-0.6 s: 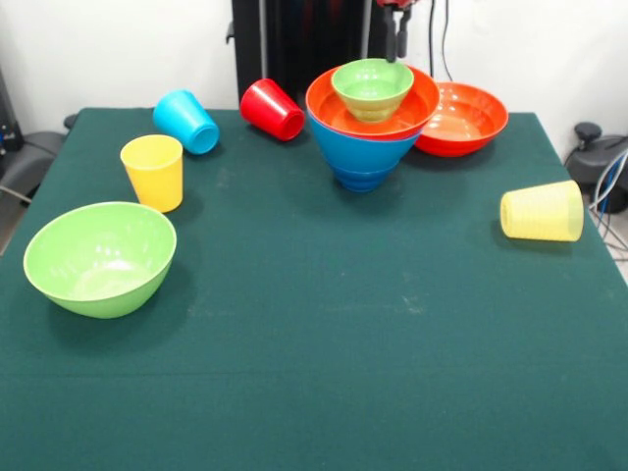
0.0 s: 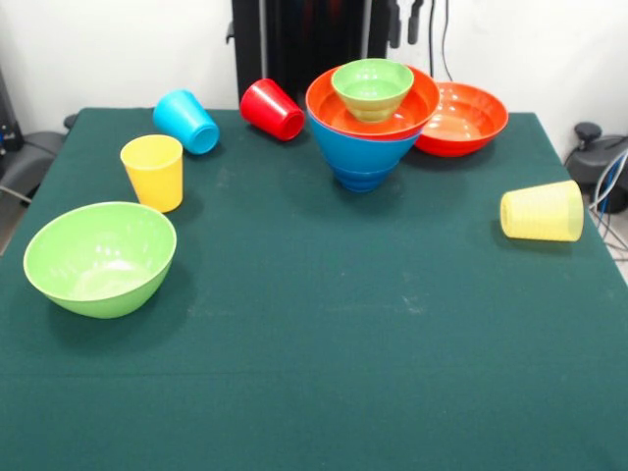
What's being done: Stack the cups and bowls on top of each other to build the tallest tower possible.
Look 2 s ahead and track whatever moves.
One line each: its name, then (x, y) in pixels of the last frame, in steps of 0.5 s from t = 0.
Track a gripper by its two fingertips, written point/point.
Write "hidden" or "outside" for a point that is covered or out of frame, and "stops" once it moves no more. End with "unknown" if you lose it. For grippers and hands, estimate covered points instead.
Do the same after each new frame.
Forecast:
robot gripper: (394, 47)/(412, 43) (386, 42)/(409, 39) (354, 36)/(382, 31) (315, 32)/(344, 24) (297, 37)/(325, 27)

